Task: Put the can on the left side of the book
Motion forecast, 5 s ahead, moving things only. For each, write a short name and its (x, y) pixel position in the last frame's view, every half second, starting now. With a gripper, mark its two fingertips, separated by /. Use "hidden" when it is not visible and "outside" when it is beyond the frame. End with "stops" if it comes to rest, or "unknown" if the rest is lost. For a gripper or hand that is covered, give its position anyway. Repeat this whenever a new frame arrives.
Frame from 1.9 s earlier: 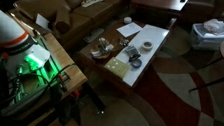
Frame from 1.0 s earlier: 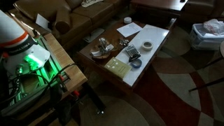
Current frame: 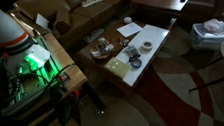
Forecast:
gripper: outside (98, 17)/(91, 13) (99, 20)/(92, 15) (106, 26)/(99, 22) (104, 35)/(98, 30) (105, 37)/(100, 32) (104, 40)/(99, 35) (104, 41)/(100, 36) (105, 42)/(101, 37) (103, 42)/(100, 39) (105, 41)/(102, 38)

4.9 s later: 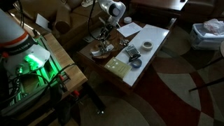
silver can: (104, 45) (111, 40) (116, 42) (118, 44) (119, 46) (120, 48) (120, 49) (119, 51) (119, 51) stops
gripper: (103, 42)/(100, 39) (109, 37)/(107, 34) (112, 38)/(111, 35) (113, 42)/(113, 38) (115, 43)/(114, 39) (117, 44)/(115, 40) (119, 46)/(116, 42) (118, 48)/(116, 44) (118, 49)/(115, 45) stops

